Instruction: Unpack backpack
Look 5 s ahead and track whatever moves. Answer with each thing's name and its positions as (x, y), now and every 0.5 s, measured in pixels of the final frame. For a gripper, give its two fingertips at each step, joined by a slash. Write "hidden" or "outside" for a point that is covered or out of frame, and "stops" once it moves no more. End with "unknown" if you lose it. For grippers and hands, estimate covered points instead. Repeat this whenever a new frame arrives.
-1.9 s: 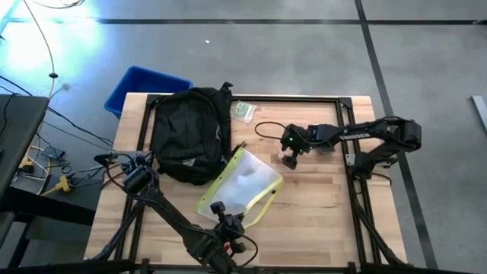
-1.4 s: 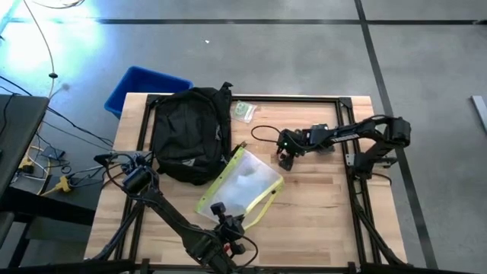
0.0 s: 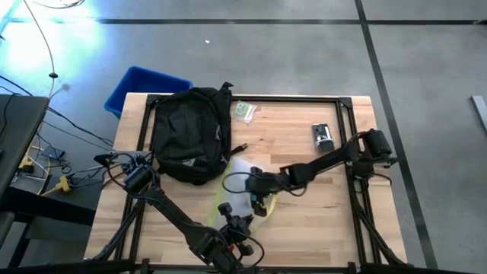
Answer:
small clear bag with green contents: (243, 112) (243, 112) (243, 112) (243, 112) (243, 112) (243, 112) (256, 124) (264, 135) (264, 137) (265, 139) (269, 162)
robot's left gripper: (253, 216)/(253, 216) (252, 217)/(252, 217) (252, 214)/(252, 214) (244, 209)/(244, 209) (241, 201)/(241, 201) (241, 201)/(241, 201) (241, 201)/(241, 201) (241, 204)/(241, 204) (243, 199)/(243, 199) (243, 199)/(243, 199) (243, 204)/(243, 204)
robot's right gripper: (241, 204)/(240, 190) (268, 222)/(265, 202) (301, 171)/(309, 154) (265, 119)/(272, 107) (252, 117)/(256, 105) (249, 120)/(251, 110) (265, 124)/(265, 124) (276, 152)/(276, 151) (268, 138)/(268, 135) (267, 144)/(271, 135) (283, 158)/(283, 158)

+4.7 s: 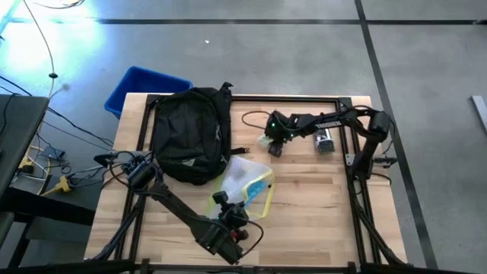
translucent zip pouch with yellow-green trim: (240, 190) (240, 191) (237, 195) (232, 199) (232, 199) (244, 192) (259, 185) (270, 185) stops
small clear bag with green contents: (266, 141) (272, 177) (256, 197) hidden hidden hidden hidden (266, 164) hidden (266, 164) (266, 164)
robot's left gripper: (244, 201)/(244, 201) (243, 205)/(243, 205) (247, 215)/(247, 215) (244, 222)/(244, 222) (245, 221)/(245, 221) (246, 218)/(246, 218) (280, 189)/(280, 189) (291, 190)/(294, 195) (278, 154)/(280, 158) (264, 126)/(268, 130) (263, 132)/(268, 136)
robot's right gripper: (273, 147)/(274, 143) (285, 173)/(285, 173) (261, 206)/(261, 206) (241, 192)/(240, 188) (250, 200)/(247, 188) (263, 208)/(261, 195) (289, 216)/(290, 204) (306, 206)/(310, 194) (318, 190)/(324, 180) (313, 202)/(314, 191) (313, 203)/(313, 192)

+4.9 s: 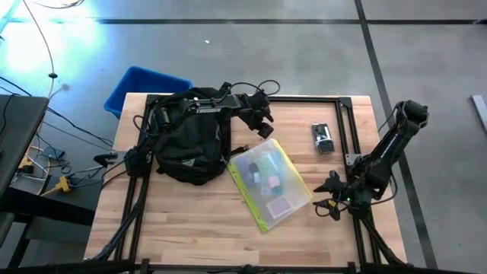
translucent zip pouch with yellow-green trim: (269, 185) (269, 185) (269, 191) (270, 191) (270, 191) (275, 182) (279, 173) (278, 177) (273, 190) (268, 203) (269, 198)
small pink block: (274, 181) (274, 181) (275, 185) (277, 186) (278, 186) (282, 180) (285, 173) hidden hidden hidden hidden
robot's left gripper: (263, 132)/(268, 136) (264, 136)/(270, 140) (271, 150)/(276, 155) (275, 153)/(275, 153) (276, 153)/(276, 153) (277, 151)/(277, 151) (284, 139)/(284, 139) (267, 142)/(267, 142) (242, 178)/(242, 178) (232, 195)/(232, 195) (238, 196)/(238, 196)
robot's right gripper: (313, 203)/(313, 192) (312, 202)/(313, 191) (312, 203)/(313, 192) (316, 204)/(317, 194) (310, 206)/(312, 195) (306, 207)/(307, 203) (310, 197)/(310, 197) (321, 173)/(321, 173) (316, 174)/(316, 174) (309, 189)/(309, 189) (306, 197)/(306, 192)

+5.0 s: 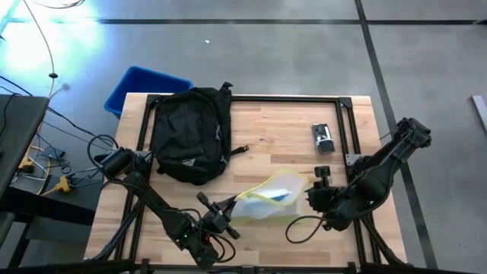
translucent zip pouch with yellow-green trim: (269, 198) (264, 200) (264, 201) (264, 201) (267, 200) (272, 200) (274, 202) (275, 208) (275, 209) stops
robot's left gripper: (238, 196)/(238, 196) (239, 197)/(239, 197) (239, 198)/(239, 198) (239, 199)/(239, 199) (239, 199)/(239, 199) (242, 201)/(242, 202) (255, 200)/(259, 210) (256, 208)/(257, 210) (256, 209)/(256, 209) (256, 209)/(256, 209) (253, 215)/(253, 215)
robot's right gripper: (306, 197)/(306, 192) (275, 204)/(273, 194) (248, 197)/(245, 188) (245, 197)/(243, 192) (247, 196)/(247, 195) (251, 199)/(251, 199) (255, 205)/(255, 205) (257, 207)/(257, 207) (258, 210)/(255, 204) (257, 210)/(256, 209) (260, 206)/(260, 206)

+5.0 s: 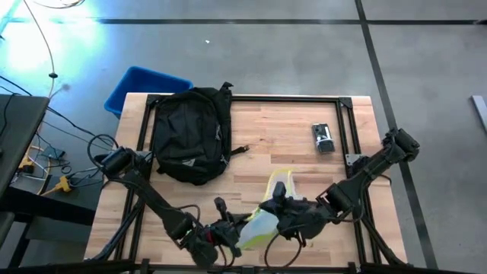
translucent zip pouch with yellow-green trim: (274, 212) (270, 216) (266, 222) (263, 228) (266, 231) (266, 231) (266, 229) (263, 231) (264, 228) (265, 212) (268, 205)
robot's left gripper: (253, 215)/(253, 215) (250, 222)/(250, 222) (246, 227)/(246, 227) (251, 242)/(251, 242) (251, 242)/(251, 242) (251, 240)/(251, 240) (251, 240)/(251, 240) (250, 245)/(250, 245) (251, 244)/(251, 244) (243, 203)/(243, 203) (248, 186)/(248, 186)
robot's right gripper: (260, 206)/(260, 206) (270, 201)/(270, 201) (278, 192)/(278, 192) (259, 228)/(257, 225) (254, 245)/(249, 239) (250, 242)/(248, 240) (251, 225)/(251, 225) (251, 235)/(250, 234) (255, 248)/(248, 239) (245, 221)/(243, 216) (269, 198)/(268, 194)

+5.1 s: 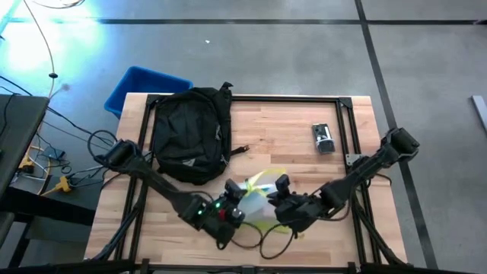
translucent zip pouch with yellow-green trim: (269, 204) (267, 205) (264, 206) (265, 206) (265, 207) (266, 207) (266, 207) (267, 207) (268, 208) (269, 210) (270, 214)
robot's right gripper: (269, 200)/(267, 196) (249, 206)/(247, 199) (245, 206)/(241, 196) (246, 200)/(245, 198) (247, 201)/(247, 201) (246, 205)/(245, 201) (245, 202)/(244, 195) (245, 200)/(245, 200) (245, 201)/(245, 201) (252, 201)/(252, 201) (252, 201)/(252, 201)

